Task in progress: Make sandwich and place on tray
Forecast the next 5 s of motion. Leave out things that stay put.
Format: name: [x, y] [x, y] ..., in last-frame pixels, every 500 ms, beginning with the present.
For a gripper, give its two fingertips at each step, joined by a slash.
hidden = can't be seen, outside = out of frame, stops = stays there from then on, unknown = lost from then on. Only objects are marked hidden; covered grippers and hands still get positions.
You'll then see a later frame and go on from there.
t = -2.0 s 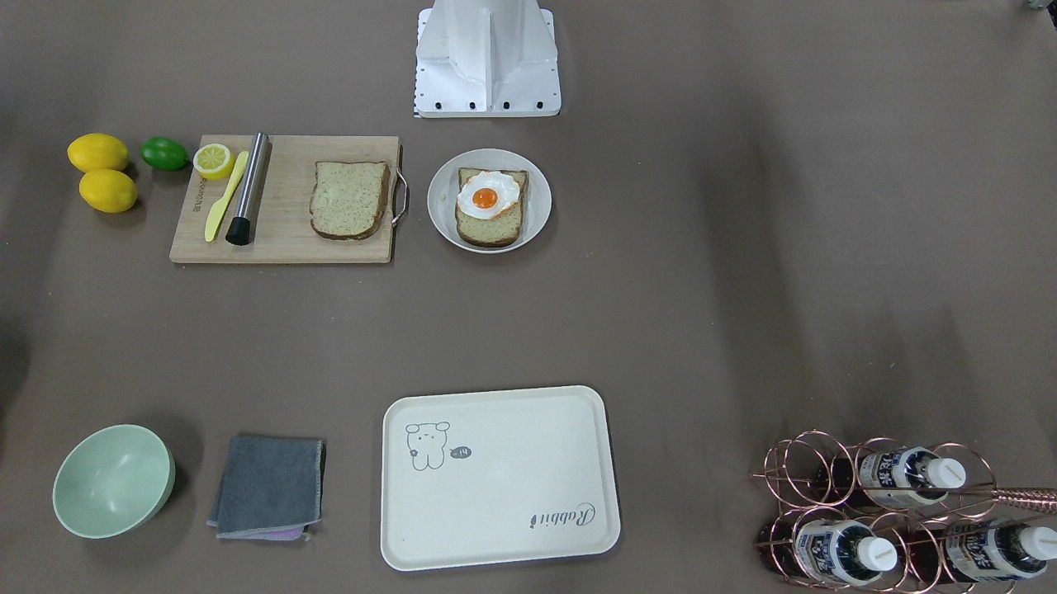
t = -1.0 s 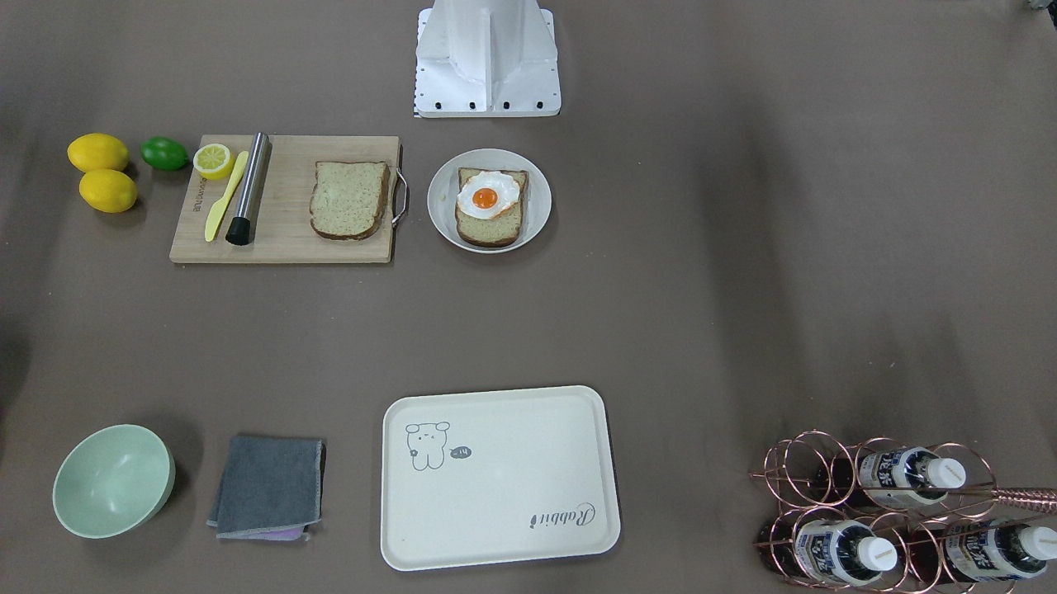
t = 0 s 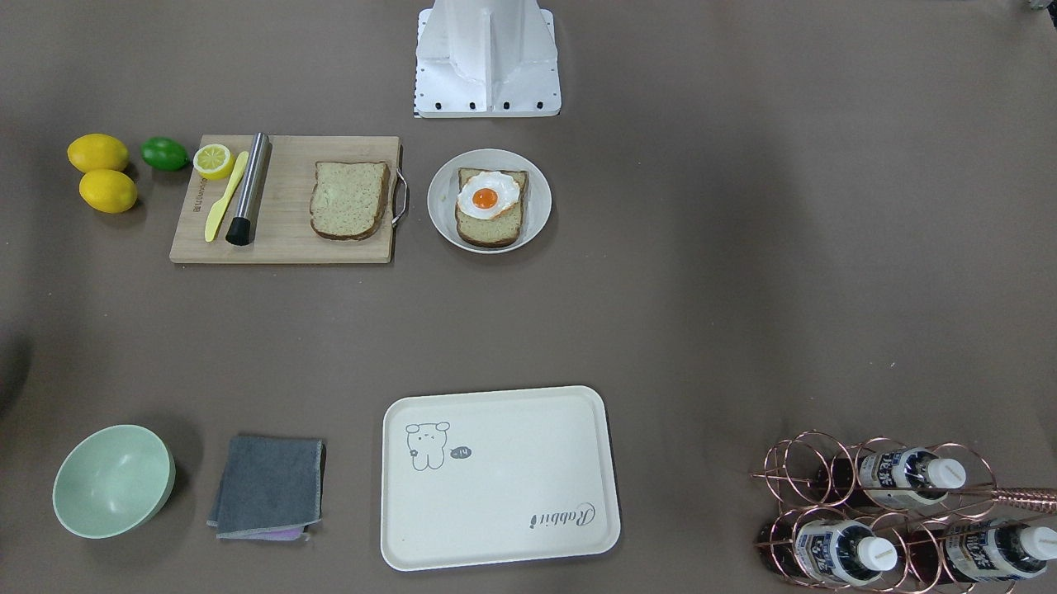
plain bread slice: [348, 200] [348, 200] [348, 200] [348, 200] [348, 200] [348, 200] [348, 200] [348, 200] [359, 195] [369, 190] [381, 185]
robot's left gripper: outside [1026, 279]/[955, 257] [864, 268]/[800, 251] [739, 257]/[678, 241] [712, 256]/[652, 240] stops
robot's right gripper: outside outside [170, 258]/[106, 265] [263, 231]/[208, 230] [315, 208]/[266, 209] [321, 206]/[282, 207] [326, 205]/[299, 206] [327, 206]/[302, 207] [324, 205]/[312, 206] [326, 200]/[321, 200] [355, 187]/[351, 187]

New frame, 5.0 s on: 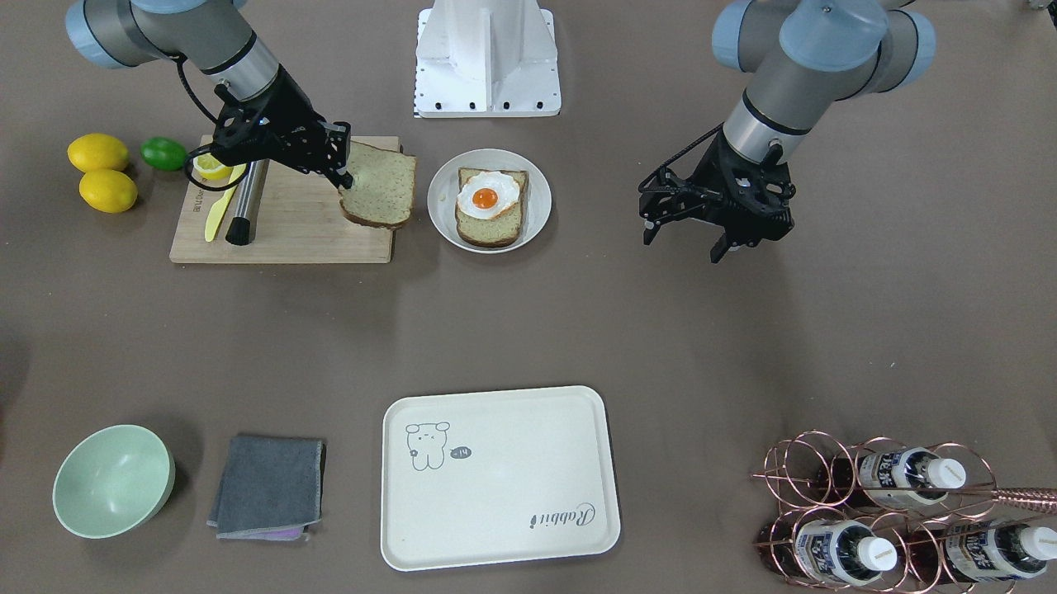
plain bread slice: [378, 185] [422, 184] [466, 182] [494, 183] [493, 186] stops
robot's left gripper: [710, 258]/[649, 241] [710, 258]/[649, 241] [710, 258]/[650, 241] [711, 258]/[650, 242] [711, 258]/[651, 242] [708, 257]/[648, 241] [674, 241]/[616, 226] [625, 217]/[569, 203] [586, 195]/[533, 180] [578, 205]/[532, 191] [566, 217]/[538, 208]
robot's right gripper: [350, 186]/[346, 187] [421, 185]/[418, 185] [462, 179]/[460, 179] [470, 184]/[467, 184] [466, 194]/[462, 195] [451, 212]/[412, 220] [334, 268]/[276, 274] [102, 311]/[20, 318] outside outside outside

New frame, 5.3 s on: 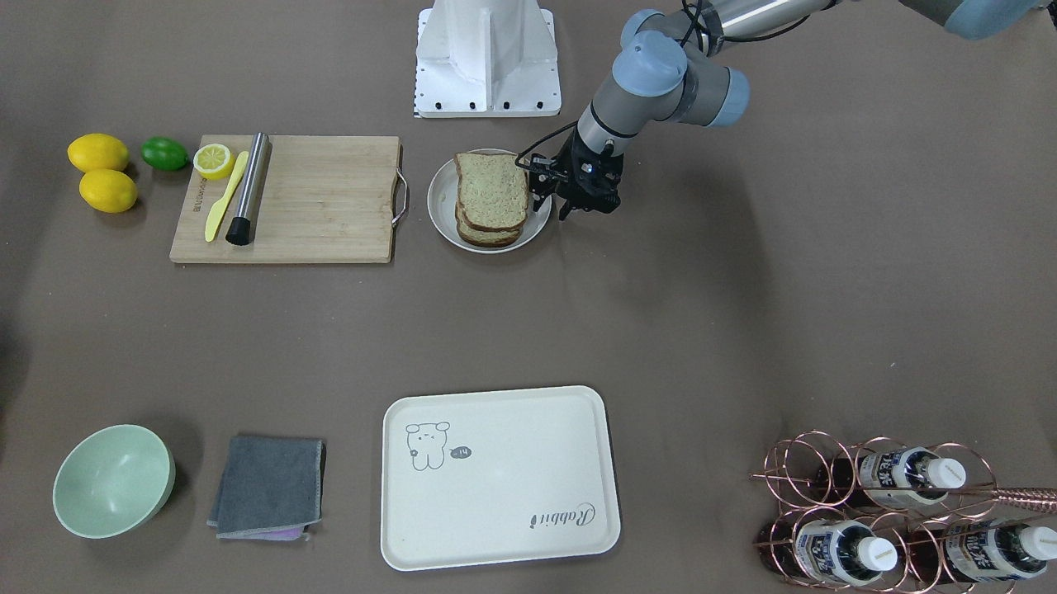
plain bread slice: [492, 191] [492, 194] [496, 216] [513, 294] [512, 389] [497, 429] [484, 458] stops
round white plate: [489, 201] [489, 205] [493, 227] [511, 304] [513, 399] [499, 441] [487, 470] stops
egg-topped bread slice: [491, 208] [491, 210] [495, 232] [512, 310] [513, 404] [499, 443] [487, 471] stops
robot's left gripper: [562, 215]/[535, 206] [547, 208]/[545, 208] [554, 223]/[553, 223] [583, 289]/[582, 289] [591, 395]/[589, 395] [582, 457]/[580, 457] [563, 461]/[560, 460] [590, 466]/[540, 462] [647, 410]/[581, 402] [760, 281]/[696, 270] [1024, 250]/[951, 231]

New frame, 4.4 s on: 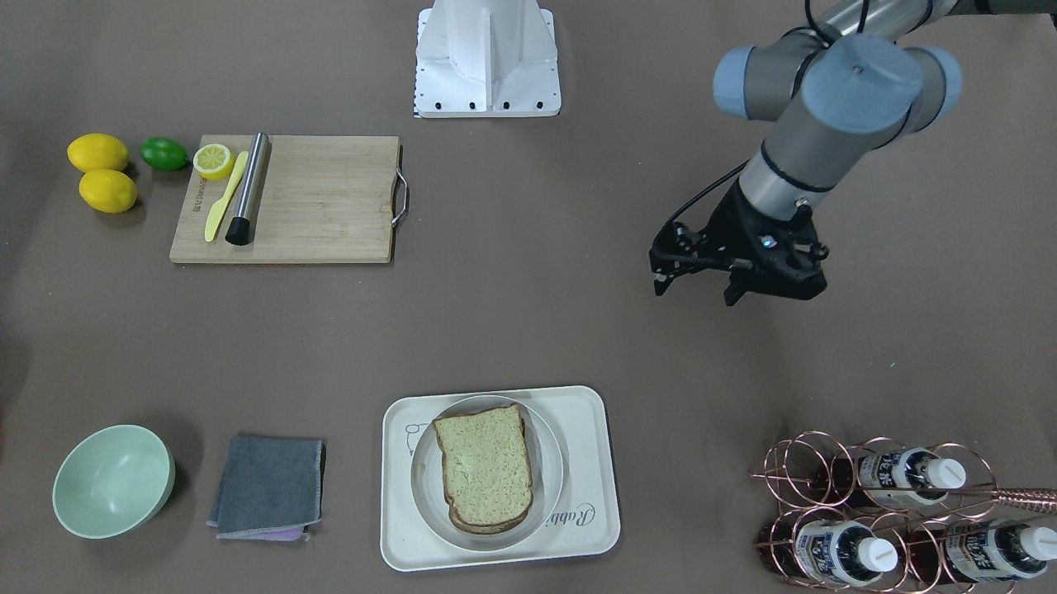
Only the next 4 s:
robot's left gripper: [723, 305]/[659, 295] [952, 255]/[883, 238] outside outside outside outside outside outside outside

